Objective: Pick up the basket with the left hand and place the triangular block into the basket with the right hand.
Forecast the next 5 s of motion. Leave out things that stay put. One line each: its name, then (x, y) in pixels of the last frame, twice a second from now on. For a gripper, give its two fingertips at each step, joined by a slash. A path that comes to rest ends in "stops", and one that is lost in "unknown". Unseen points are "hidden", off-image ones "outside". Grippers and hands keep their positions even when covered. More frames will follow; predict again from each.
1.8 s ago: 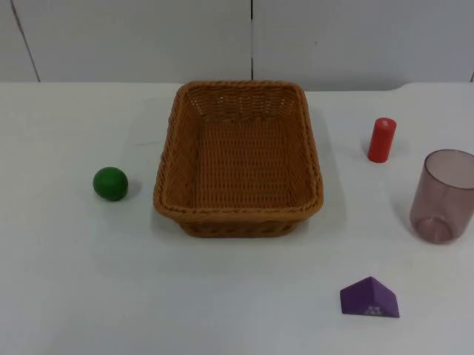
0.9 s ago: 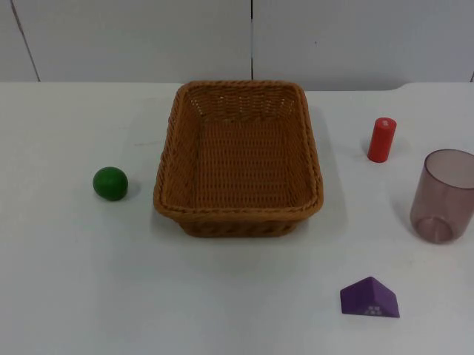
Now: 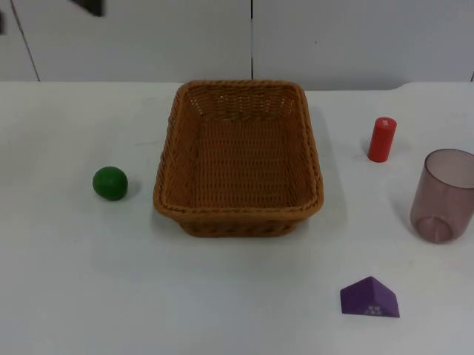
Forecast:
brown wicker basket: (238, 158) (238, 158) (238, 158) (239, 159) (240, 162) (242, 148) (240, 114) (220, 95) (204, 95) (196, 83) (188, 75)
robot's left gripper: (26, 23)/(104, 8) (119, 69)/(185, 57) (143, 132)/(200, 125) (154, 151)/(208, 144) (181, 169)/(195, 167) (187, 157)/(195, 156) (186, 89)/(195, 86) (133, 79)/(144, 75) (130, 90)/(140, 87) (131, 89)/(141, 85) (108, 80)/(118, 75)
robot's right gripper: outside outside outside outside outside outside outside outside outside (441, 327)/(440, 251) (415, 340)/(410, 267)

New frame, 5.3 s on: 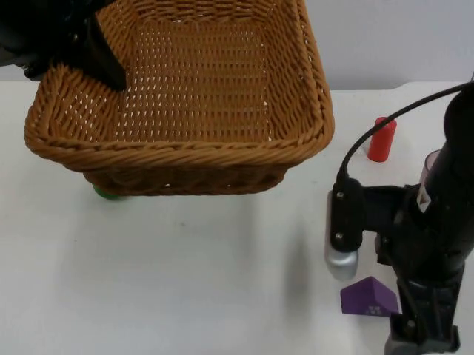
brown wicker basket: (187, 79) (187, 79) (187, 78) (188, 77) (188, 75) (194, 76) (199, 77) (202, 77) stops
purple triangular block: (370, 299) (370, 299) (360, 285) (356, 289) (389, 220) hidden hidden hidden hidden (225, 53) (226, 53)
robot's left gripper: (109, 84)/(119, 79) (109, 85)/(119, 80) (109, 84)/(120, 79) (110, 83)/(120, 78) (110, 80)/(120, 76) (110, 78)/(120, 73) (122, 89)/(132, 83) (126, 87)/(135, 82) stops
robot's right gripper: (396, 346)/(388, 274) (386, 314)/(383, 273) (373, 296)/(373, 273) (369, 300)/(374, 279) (409, 223)/(422, 205) outside outside outside (238, 34)/(258, 20) (214, 41)/outside outside

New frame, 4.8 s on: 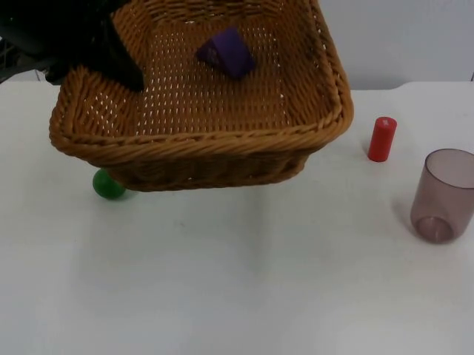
brown wicker basket: (204, 77) (202, 78) (205, 92) (216, 89) (229, 104) (243, 147) (258, 190) (257, 197) (255, 206) stops
purple triangular block: (226, 53) (227, 53) (230, 71) (236, 66) (245, 82) (258, 130) (270, 177) (268, 185) (270, 193) stops
robot's left gripper: (127, 85)/(136, 80) (127, 85)/(136, 80) (132, 101)/(142, 96) (145, 102)/(154, 97) (168, 145)/(176, 141) (191, 175)/(199, 172) (196, 196)/(203, 193) (195, 201)/(203, 199) (184, 218)/(242, 191) (136, 149)/(204, 139) outside

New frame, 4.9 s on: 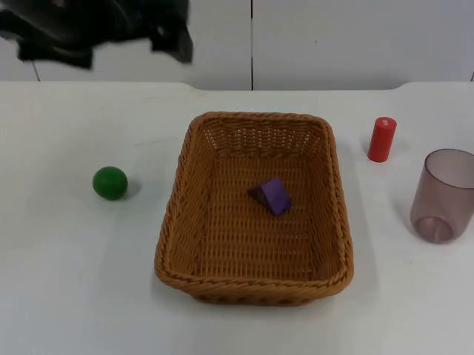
robot's left gripper: (92, 46)/(173, 39) outside stops

